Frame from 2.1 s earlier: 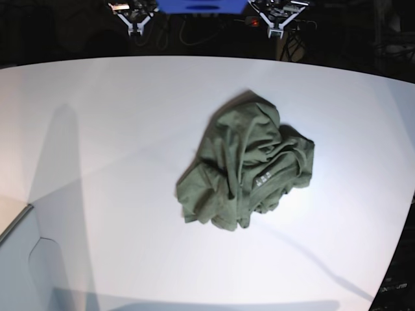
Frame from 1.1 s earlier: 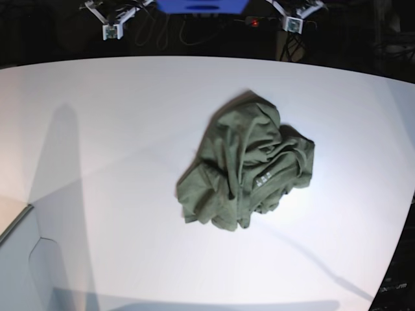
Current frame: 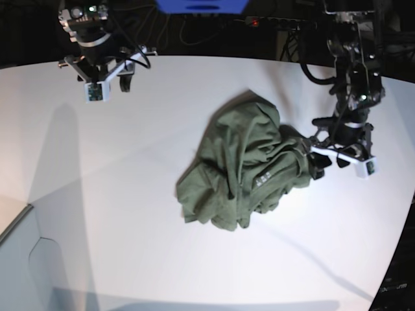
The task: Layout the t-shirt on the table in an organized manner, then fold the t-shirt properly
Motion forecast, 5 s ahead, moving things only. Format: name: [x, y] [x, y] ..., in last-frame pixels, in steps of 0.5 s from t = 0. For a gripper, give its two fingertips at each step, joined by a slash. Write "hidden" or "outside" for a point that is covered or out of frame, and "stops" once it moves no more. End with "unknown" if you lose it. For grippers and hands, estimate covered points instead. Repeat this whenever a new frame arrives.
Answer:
green t-shirt: [244, 165] [244, 165] [244, 169] [251, 186] [261, 216] [219, 236] [152, 233] [141, 219] stops
robot's left gripper: [339, 162]/[316, 172] [313, 167]/[291, 175] [303, 173]/[301, 174] [318, 284]/[317, 284] [279, 310]/[278, 310] outside [104, 274]/[75, 261] [214, 250]/[177, 247] [261, 193]/[228, 195] [241, 197]/[221, 194] [246, 199]/[237, 198]
robot's right gripper: [128, 88]/[111, 89] [128, 88]/[110, 89] [128, 90]/[110, 91] [121, 98]/[103, 99] [111, 97]/[94, 97] [112, 97]/[95, 97] [113, 92]/[96, 91] stops

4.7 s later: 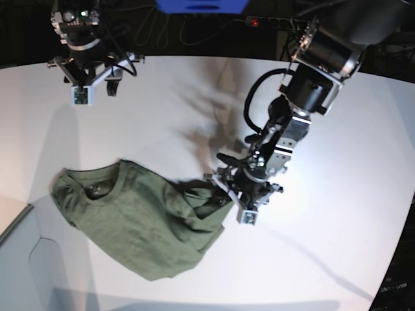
green t-shirt: [141, 219] [141, 219] [177, 208] [214, 196] [231, 190] [237, 187] [240, 188] [232, 202] [206, 207] [152, 198] [135, 185]
robot's left gripper: [241, 202]/[224, 199] [239, 208]/[238, 208] [290, 253]/[289, 253] [333, 216]/[332, 216] [359, 164]/[359, 164] [353, 154]/[352, 154] [353, 153]/[352, 154] [354, 166]/[354, 166] [302, 177]/[302, 177] [153, 132]/[152, 131] [95, 118]/[87, 105]
robot's right gripper: [114, 92]/[96, 92] [114, 93]/[96, 93] [98, 105]/[80, 104] [108, 108]/[90, 108] [156, 146]/[128, 150] [150, 180]/[127, 183] [159, 179]/[139, 181] [144, 203]/[142, 203] [114, 294]/[112, 294] outside [71, 310]/[69, 310]

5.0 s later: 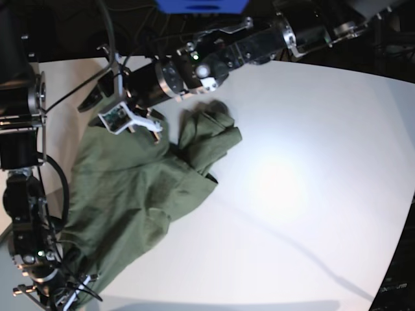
green t-shirt: [135, 185] [139, 187] [143, 183] [143, 181] [141, 183] [183, 204] [201, 213] [203, 197] [206, 187] stops
robot's left gripper: [95, 118]/[87, 105] [188, 169]/[153, 140] [278, 159]/[244, 158] [230, 155]/[205, 150] [216, 149]/[212, 149] [296, 189]/[293, 190] [326, 222]/[322, 221] [334, 191]/[325, 186] [347, 174]/[333, 172] [363, 182]/[341, 187] [346, 205]/[330, 217]
robot's right gripper: [71, 310]/[69, 310] [73, 299]/[71, 299] [80, 276]/[78, 276] [82, 266]/[80, 266] [83, 266]/[81, 266] [74, 278]/[72, 278] [56, 268]/[54, 268] [63, 244]/[61, 244] [59, 236]/[57, 237] [60, 233]/[57, 233] [60, 233]/[58, 233]

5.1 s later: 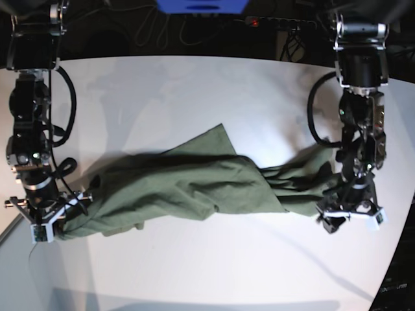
green t-shirt: [205, 187] [205, 187] [205, 187] [205, 187] [205, 187] [205, 187] [205, 187] [212, 193] [214, 179] [220, 171] [222, 167]
robot's left gripper: [346, 214]/[330, 226] [349, 199]/[336, 215] [335, 200]/[326, 211] [341, 219]/[340, 219] [351, 230]/[349, 233] [346, 195]/[334, 216] [336, 203]/[329, 214] [345, 248]/[344, 249] [368, 208]/[368, 208] [347, 120]/[347, 123] [354, 118]/[351, 131]
robot's right gripper: [60, 233]/[58, 233] [60, 234]/[58, 234] [64, 233]/[62, 233] [64, 233]/[62, 233] [63, 233]/[61, 234] [63, 232]/[61, 232] [63, 231]/[61, 231] [62, 237]/[60, 238] [60, 240]/[58, 240] [62, 231]/[60, 231] [55, 196]/[53, 196]

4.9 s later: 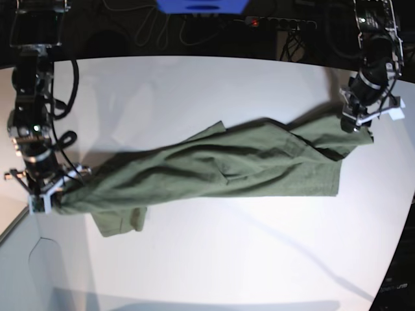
green t-shirt: [222, 167] [219, 166] [217, 166] [217, 166] [211, 183] [205, 203] [209, 204] [211, 205] [211, 205] [211, 205] [225, 194]
robot's left gripper: [351, 114]/[348, 127] [376, 152]/[372, 172] [353, 184]/[339, 205] [341, 179]/[333, 186] [343, 248]/[342, 249] [342, 288]/[341, 289] [334, 278]/[317, 295] [343, 231]/[326, 246] [322, 189]/[305, 203] [306, 194]/[305, 195] [311, 214]/[310, 215]
robot's right gripper: [58, 207]/[56, 207] [61, 174]/[46, 176] [62, 175]/[46, 176] [61, 176]/[44, 178] [39, 185]/[23, 184] [39, 185]/[23, 184] [53, 175]/[36, 174] [59, 175]/[42, 174] [60, 167]/[43, 167] [62, 154]/[45, 154] [61, 155]/[44, 155]

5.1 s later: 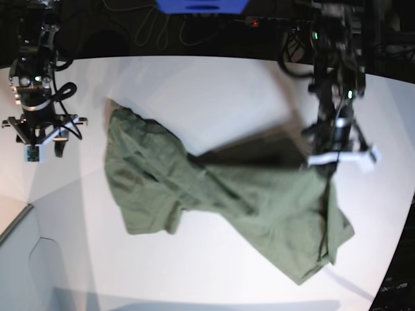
green t-shirt: [230, 190] [245, 167] [245, 167] [245, 167] [245, 167] [246, 166] [246, 163] stops
robot's left gripper: [324, 179]/[324, 180] [322, 97]/[319, 100] [361, 159]/[345, 174] [343, 203]/[324, 213] [335, 194]/[315, 197] [338, 188]/[327, 191] [352, 199]/[351, 199] [361, 182]/[359, 183] [365, 168]/[355, 176] [368, 168]/[358, 177] [373, 177]/[365, 186]
robot's right gripper: [61, 156]/[44, 155] [62, 158]/[45, 157] [63, 157]/[46, 157] [69, 155]/[52, 154] [67, 155]/[51, 155] [66, 161]/[49, 160] [67, 165]/[51, 163] [87, 170]/[71, 170] [98, 173]/[82, 173] stops

